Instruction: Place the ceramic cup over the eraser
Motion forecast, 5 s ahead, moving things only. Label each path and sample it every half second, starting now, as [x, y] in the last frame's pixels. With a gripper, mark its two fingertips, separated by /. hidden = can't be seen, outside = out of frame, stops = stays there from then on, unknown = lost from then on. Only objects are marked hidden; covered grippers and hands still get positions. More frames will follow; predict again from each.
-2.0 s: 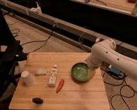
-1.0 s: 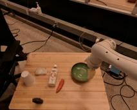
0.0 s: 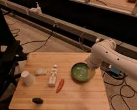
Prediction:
robot's right gripper: [89, 77]/[86, 62] [88, 76]/[85, 61] [74, 74]/[69, 59] [61, 74]/[55, 59] [62, 75]/[56, 60] [55, 81]/[49, 68] [46, 78]/[40, 65] [46, 78]/[40, 65] [41, 77]/[36, 64] [31, 78]/[25, 66] [27, 81]/[20, 69]

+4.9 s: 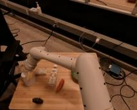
white cup: [28, 78] [27, 78] [27, 77] [27, 77] [32, 75] [38, 73] [43, 75] [43, 76] [40, 81] [35, 88] [33, 94]
robot's right gripper: [27, 80]/[20, 68] [27, 80]/[22, 72] [25, 76]/[24, 74] [23, 75]/[23, 75] [29, 74]/[29, 73] [36, 71]/[36, 71] [41, 74]/[41, 73] [41, 75]/[41, 74] [38, 78]/[37, 77] [32, 87]/[31, 86] [28, 94]/[27, 93]

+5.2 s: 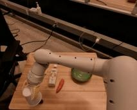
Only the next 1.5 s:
white cup: [32, 97] [36, 96] [37, 100] [38, 103]
robot's right gripper: [28, 96]/[27, 95] [36, 99]/[28, 90] [41, 101]/[30, 88] [42, 101]/[30, 87]

